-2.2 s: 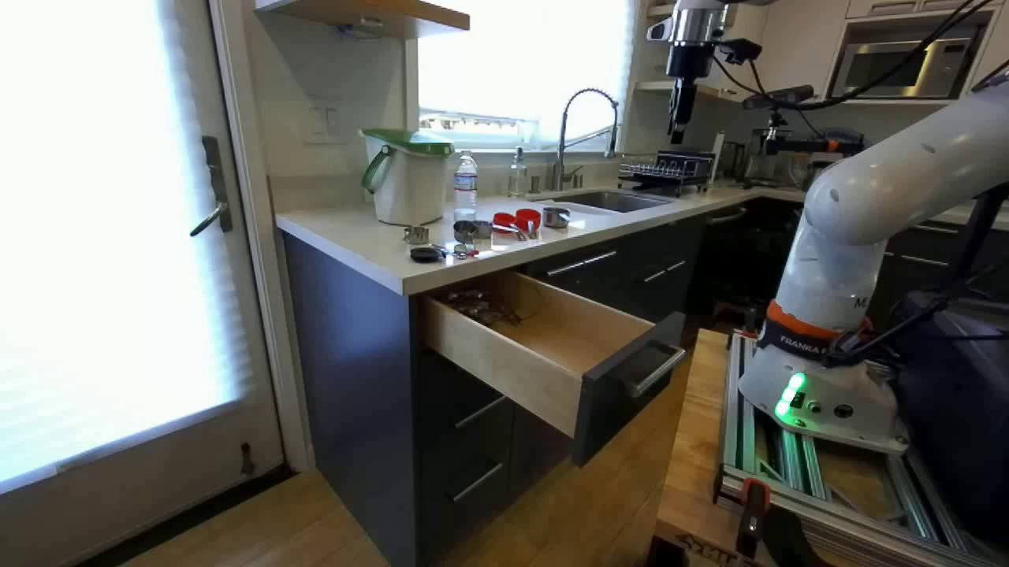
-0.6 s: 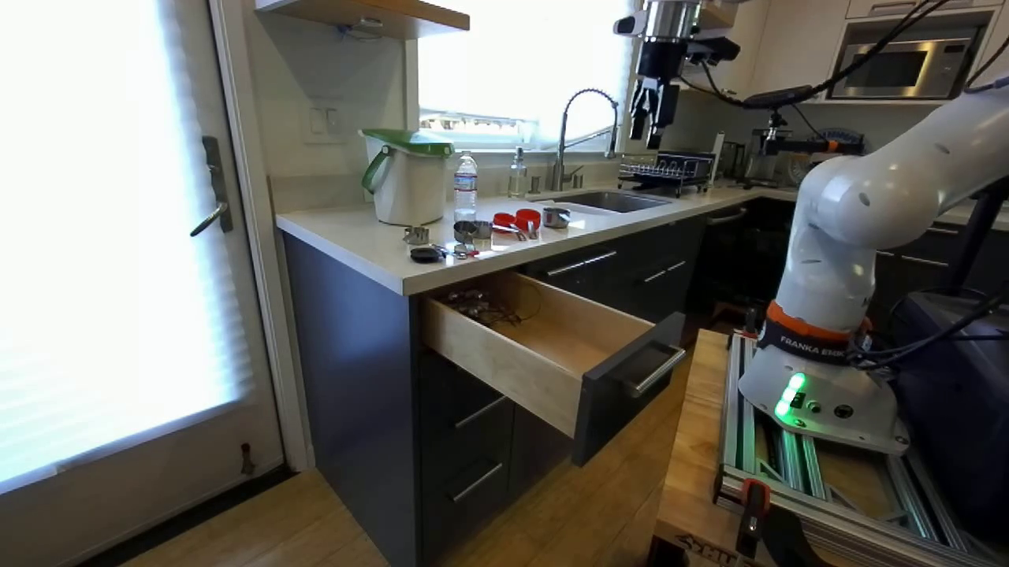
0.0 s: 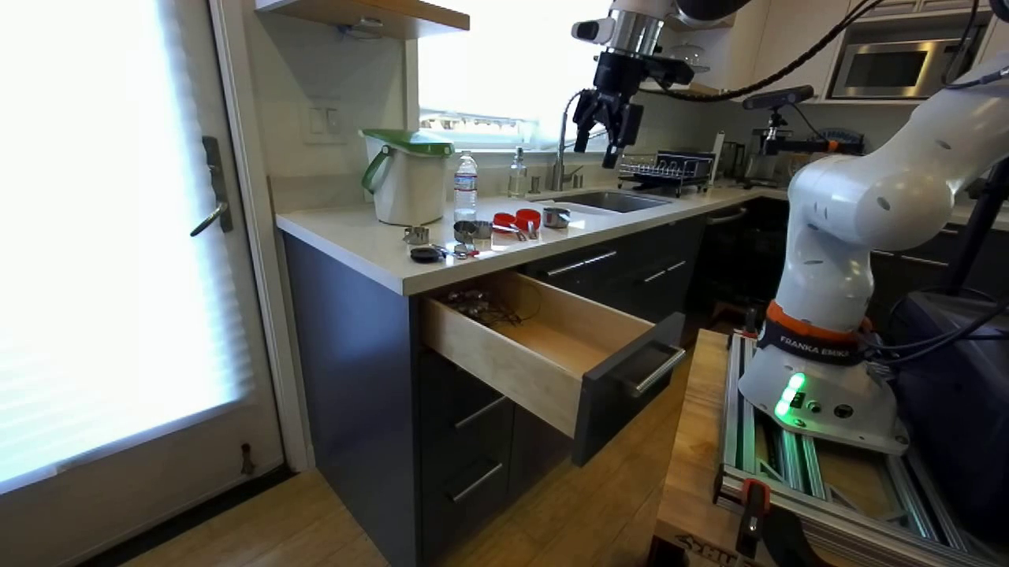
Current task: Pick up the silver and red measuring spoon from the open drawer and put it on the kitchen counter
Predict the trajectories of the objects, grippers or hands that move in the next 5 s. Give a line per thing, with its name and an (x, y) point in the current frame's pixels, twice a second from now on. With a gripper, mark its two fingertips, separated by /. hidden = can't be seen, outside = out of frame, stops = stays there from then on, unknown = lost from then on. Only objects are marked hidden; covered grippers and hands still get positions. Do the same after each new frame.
gripper: (578, 153)/(605, 168) (557, 168)/(587, 183) (550, 177)/(581, 191) (520, 240)/(556, 252) (512, 286)/(551, 295) (503, 303)/(543, 311) (503, 304)/(541, 312) (500, 318)/(536, 327) (492, 329)/(513, 337) (483, 329)/(501, 340) (477, 326)/(492, 338)

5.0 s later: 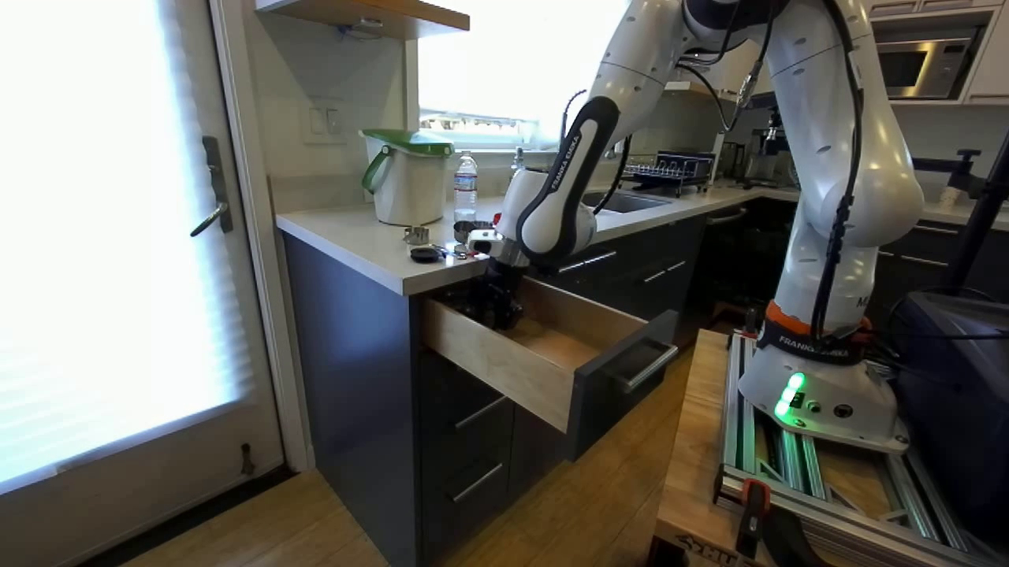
gripper: (477, 326)/(492, 338) (477, 326)/(492, 338) (477, 329)/(494, 340) (483, 333)/(502, 343) (489, 334)/(510, 342) (492, 333)/(515, 339) (496, 334)/(519, 340) (492, 331)/(514, 339) (486, 331)/(506, 341) (488, 332)/(507, 342) (495, 336)/(514, 342)

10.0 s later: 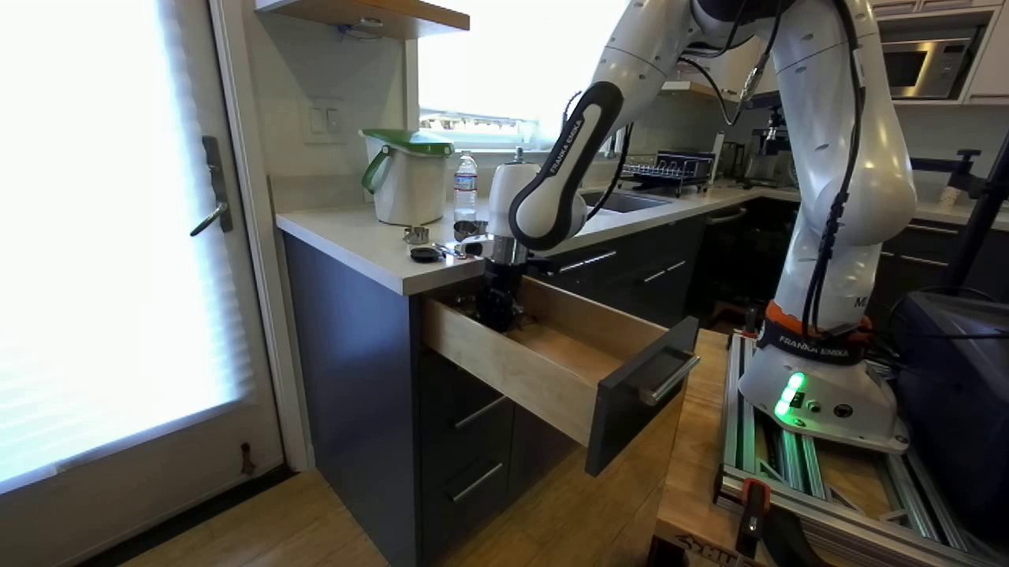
silver and red measuring spoon: hidden (520, 337) (544, 332) (533, 297) (515, 235) (506, 223) (497, 211) (486, 207) (473, 219) (457, 230) (449, 238)
gripper: (491, 342)/(497, 345) (520, 343)/(525, 346) (545, 336)/(552, 338) (534, 298)/(541, 301) (521, 236)/(527, 238) (495, 197)/(498, 199) (493, 199)/(496, 200) (496, 209)/(496, 211) (481, 218)/(478, 220) (465, 228)/(461, 230) (456, 237)/(451, 239)

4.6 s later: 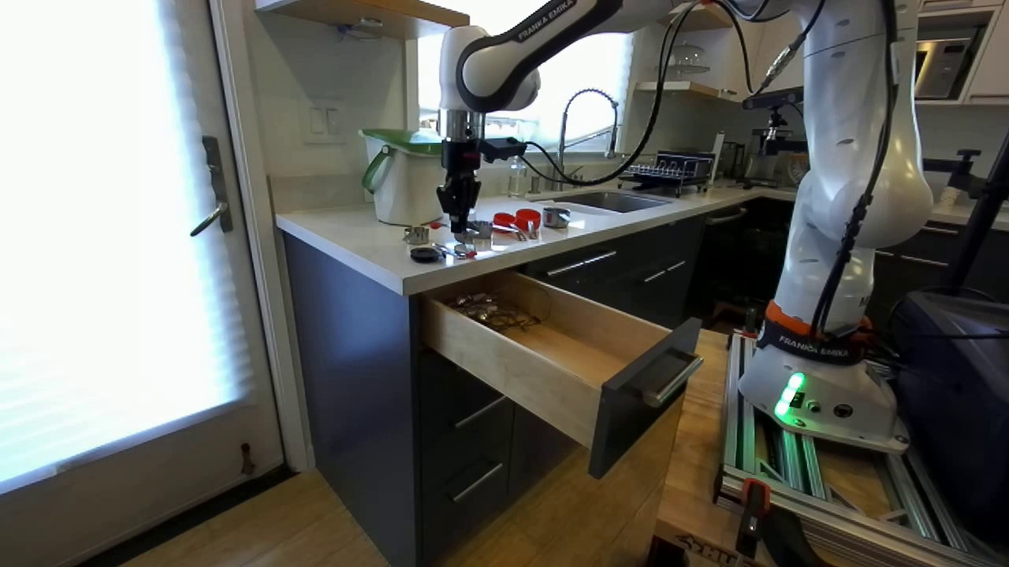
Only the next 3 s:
silver and red measuring spoon: (454, 232) (448, 240) (446, 247) stops
gripper: (462, 229)/(458, 232) (455, 239)/(450, 241) (453, 246)/(448, 249) (453, 246)/(445, 249) (462, 231)/(438, 239) (480, 211)/(459, 220) (521, 198)/(505, 207)

